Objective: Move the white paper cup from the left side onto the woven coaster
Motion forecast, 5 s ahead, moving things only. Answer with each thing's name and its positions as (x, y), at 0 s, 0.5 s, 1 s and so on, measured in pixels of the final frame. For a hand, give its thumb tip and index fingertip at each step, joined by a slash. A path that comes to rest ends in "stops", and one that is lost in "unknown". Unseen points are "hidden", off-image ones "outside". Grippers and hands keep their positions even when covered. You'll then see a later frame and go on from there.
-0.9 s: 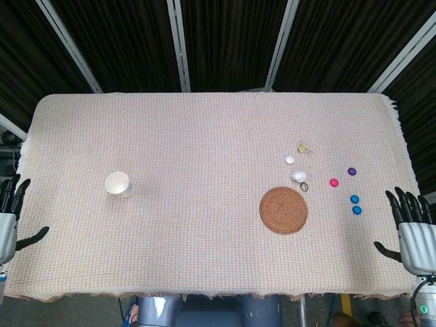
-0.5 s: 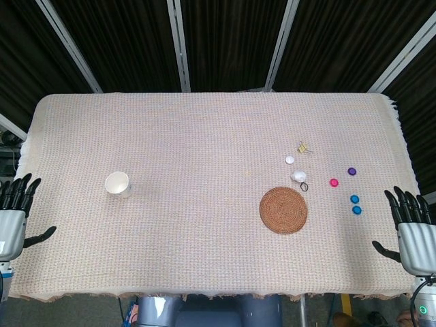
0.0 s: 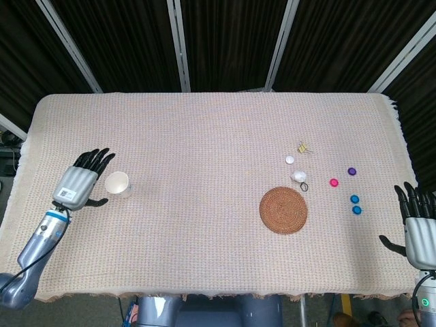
white paper cup: (119, 185) (119, 185) (120, 189) (158, 196) (207, 211) (211, 209) (212, 208) (212, 208) (212, 208) (214, 212) (237, 198)
left robot hand: (107, 200)/(114, 155) (114, 196)/(123, 159) (120, 198)/(123, 179) (158, 206)/(164, 188) (199, 218)/(211, 198) (190, 208)/(210, 170) (105, 197)/(97, 149) (59, 200)/(40, 150) (50, 199)/(27, 150) (52, 200)/(31, 151) (57, 202)/(37, 152)
right robot hand: (380, 236)/(395, 186) (388, 234)/(406, 184) (390, 233)/(409, 183) (394, 233)/(414, 183) (401, 232)/(425, 183) (399, 233)/(421, 185) (343, 228)/(341, 179) (261, 231)/(236, 191) (223, 228)/(190, 197) (217, 224)/(196, 199) (238, 209)/(219, 182)

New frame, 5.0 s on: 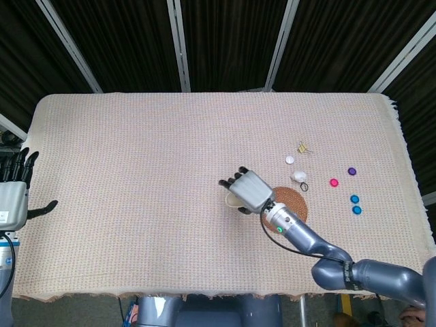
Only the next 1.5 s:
white paper cup: (237, 198) (266, 201) (283, 202) (283, 200)
right robot hand: (238, 209)/(219, 182) (270, 216)/(250, 184) (292, 219)/(272, 180) (297, 219)/(278, 173)

